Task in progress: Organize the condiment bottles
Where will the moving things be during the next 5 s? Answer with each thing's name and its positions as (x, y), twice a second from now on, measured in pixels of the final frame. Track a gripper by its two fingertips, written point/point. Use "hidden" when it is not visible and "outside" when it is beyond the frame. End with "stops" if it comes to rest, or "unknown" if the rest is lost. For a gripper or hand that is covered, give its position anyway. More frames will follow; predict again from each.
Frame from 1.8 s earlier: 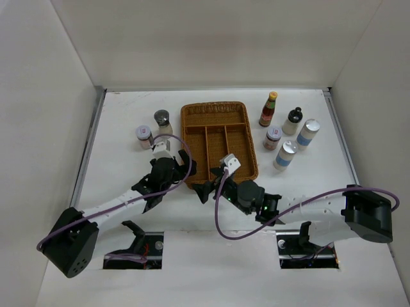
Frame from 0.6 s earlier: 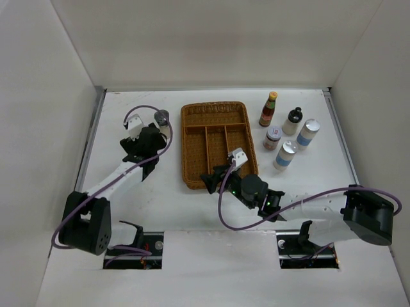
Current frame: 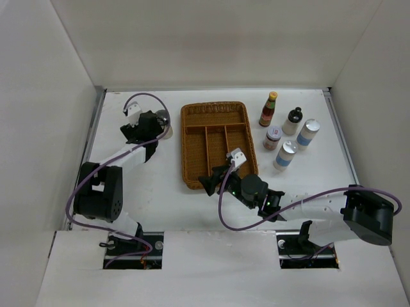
blue-labelled shaker with silver lid: (285, 155) (285, 155) (285, 155) (285, 155) (285, 155) hidden hidden hidden (285, 155) (271, 146) (247, 130)
robot's left gripper: (136, 136)/(152, 127) (137, 134)/(149, 127) (136, 132)/(150, 125) (184, 103)/(198, 100) (186, 109)/(199, 106) (184, 107)/(205, 101) (174, 103)/(191, 98) (167, 149)/(183, 144) (164, 152)/(180, 146) (162, 151)/(177, 144) (159, 152)/(174, 144)
robot's right gripper: (198, 177)/(211, 168) (198, 177)/(211, 168) (201, 173)/(213, 166) (211, 166)/(213, 166) (211, 165)/(216, 163) (209, 164)/(224, 159) (239, 144)/(241, 144) (281, 131)/(304, 139) (278, 140)/(298, 146) (262, 130)/(278, 132) (211, 97)/(225, 96)

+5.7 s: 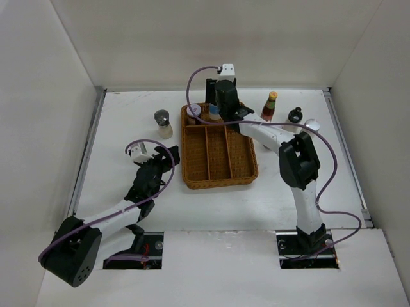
small white-lidded spice jar: (272, 138) (272, 138) (272, 138) (272, 138) (272, 138) (263, 131) (247, 119) (238, 117) (232, 115) stops
robot's right gripper: (210, 90)/(224, 89) (209, 99)/(223, 98) (211, 105)/(231, 104) (263, 111)/(284, 116) (266, 126)/(285, 132) (267, 130)/(281, 134) (235, 90)/(250, 92) (227, 108)/(241, 108) (252, 86)/(273, 91) (303, 114)/(324, 124) (304, 124)/(320, 132)

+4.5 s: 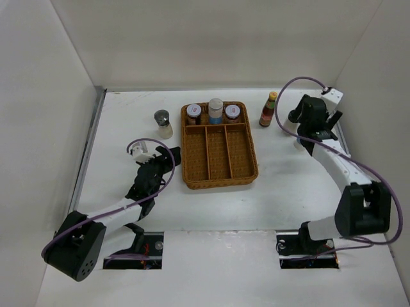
blue-labelled shaker with silver lid: (307, 134) (307, 134) hidden (217, 126) (215, 130) stops
white bottle with black cap: (292, 122) (292, 122) hidden (292, 122) (292, 122) (292, 122) (292, 122) (291, 125) (245, 126) (237, 132) (237, 132)
robot's left gripper: (164, 154)/(178, 147) (165, 155)/(179, 148) (165, 155)/(179, 148) (161, 153)/(175, 145) (161, 153)/(175, 145) (161, 153)/(175, 145) (161, 153)/(175, 146) (161, 154)/(175, 146) (162, 154)/(176, 146) (156, 155)/(171, 146) (151, 141)/(170, 131)
robot's right gripper: (305, 111)/(326, 122) (304, 123)/(321, 131) (279, 112)/(295, 116) (212, 121)/(227, 119) (207, 125)/(226, 121) (274, 94)/(296, 101) (287, 114)/(305, 121) (290, 119)/(303, 125) (242, 117)/(257, 118) (230, 125)/(246, 124) (249, 114)/(271, 119)

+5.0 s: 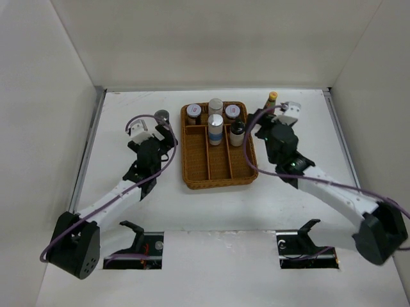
grinder with dark clear top: (163, 124) hidden hidden hidden (190, 129) (197, 132) hidden (197, 132) stops
robot's left gripper: (151, 141)/(170, 131) (153, 128)/(174, 121) (154, 125)/(173, 120) (153, 119)/(167, 115) (161, 112)/(177, 108) (185, 125)/(200, 124) (188, 125)/(202, 124) (184, 123)/(205, 120) (150, 128)/(166, 121) (146, 159)/(159, 149) (151, 157)/(164, 147)
robot's right gripper: (249, 114)/(271, 119) (252, 146)/(270, 151) (248, 147)/(265, 151) (245, 148)/(263, 152) (245, 147)/(263, 151) (247, 148)/(264, 152) (247, 148)/(265, 152) (250, 148)/(267, 152) (255, 118)/(263, 120) (269, 94)/(290, 101) (264, 95)/(281, 98)

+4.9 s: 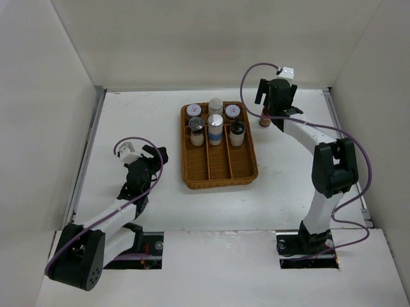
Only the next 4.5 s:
red sauce bottle with yellow cap: (268, 110) (272, 111) (267, 104) (242, 131) (220, 155) stops
robot's right gripper: (263, 95)/(283, 98) (272, 99)/(281, 100) (269, 85)/(281, 85) (215, 131)/(225, 128) (213, 140)/(222, 137) (215, 148)/(224, 146) (212, 150)/(225, 147) (215, 139)/(238, 135) (270, 135)/(289, 145) (274, 141)/(287, 154)

